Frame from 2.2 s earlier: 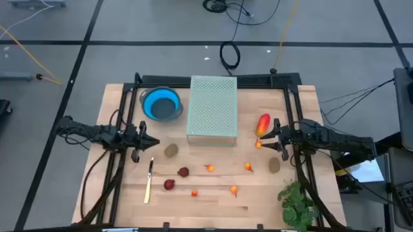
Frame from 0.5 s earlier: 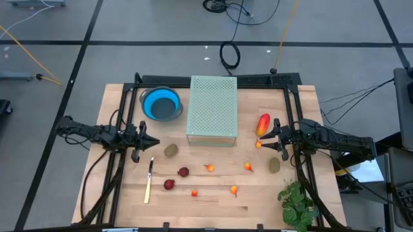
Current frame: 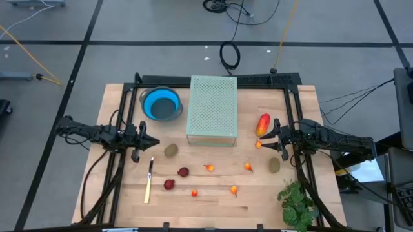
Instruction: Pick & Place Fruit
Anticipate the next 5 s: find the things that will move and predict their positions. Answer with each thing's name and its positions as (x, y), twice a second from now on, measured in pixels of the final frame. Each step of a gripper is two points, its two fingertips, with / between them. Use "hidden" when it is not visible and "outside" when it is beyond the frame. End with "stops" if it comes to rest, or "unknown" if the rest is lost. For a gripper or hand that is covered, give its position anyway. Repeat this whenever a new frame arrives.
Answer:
robot's left gripper: (160, 142)/(160, 143) (160, 142)/(160, 143) (152, 123)/(152, 124) (151, 107)/(151, 108) (169, 105)/(170, 105) (175, 103)/(175, 103) (161, 102)/(161, 102) (152, 101)/(152, 101) (151, 101)/(151, 101) (144, 105)/(144, 105) (143, 106)/(143, 106)

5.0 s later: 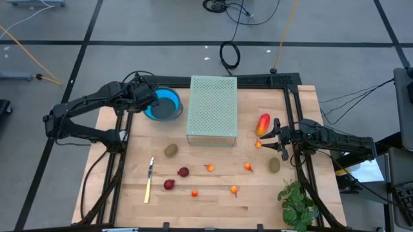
blue and gray colander: (161, 104) (161, 104) (161, 104) (161, 104) (161, 104) (161, 105) (161, 105) (162, 104) (160, 98) (154, 89) (151, 82)
robot's left gripper: (143, 106)/(143, 106) (143, 106)/(145, 105) (140, 113)/(147, 111) (142, 120)/(149, 117) (142, 119)/(149, 116) (145, 118)/(152, 114) (146, 116)/(149, 115) (149, 113)/(149, 113) (148, 107)/(148, 107) (145, 99)/(145, 99) (146, 91)/(146, 91)

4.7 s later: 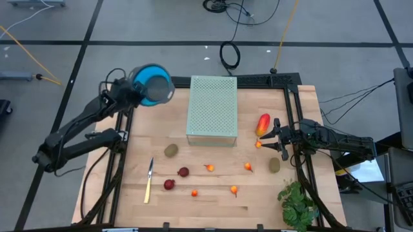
blue and gray colander: (152, 84) (150, 81) (158, 84) (168, 90) (187, 96) (201, 87) (210, 79) (218, 71) (215, 72) (217, 74) (217, 75)
robot's left gripper: (145, 95)/(145, 95) (146, 90)/(146, 90) (153, 79)/(153, 79) (164, 83)/(164, 83) (182, 90)/(182, 90) (194, 82)/(194, 82) (204, 75)/(204, 75) (206, 72)/(206, 72) (202, 75)/(202, 75) (204, 79)/(204, 79) (204, 84)/(204, 84)

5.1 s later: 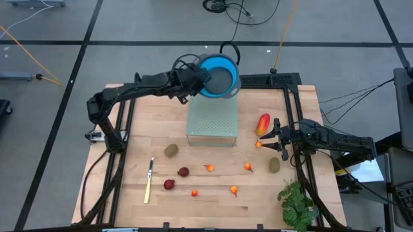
blue and gray colander: (217, 75) (217, 77) (217, 78) (217, 80) (217, 82) stops
robot's left gripper: (203, 85)/(203, 85) (203, 87)/(203, 87) (203, 88)/(203, 88) (203, 91)/(203, 91) stops

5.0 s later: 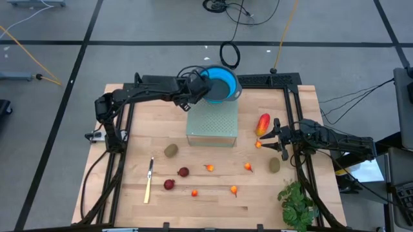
robot's left gripper: (201, 92)/(203, 90) (201, 92)/(203, 90) (202, 93)/(204, 91) (201, 93)/(204, 90) (200, 97)/(207, 90) (200, 94)/(208, 87) (199, 92)/(208, 85) (198, 97)/(208, 92) (201, 106)/(212, 108) (206, 124)/(214, 131) (183, 141)/(191, 149)

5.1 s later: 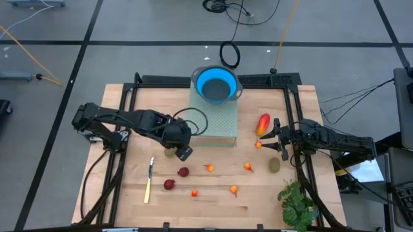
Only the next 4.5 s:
robot's left gripper: (176, 142)/(185, 150) (162, 138)/(171, 147) (162, 136)/(171, 145) (160, 141)/(169, 149) (163, 141)/(170, 150) (164, 143)/(171, 151) (166, 147)/(173, 155) stops

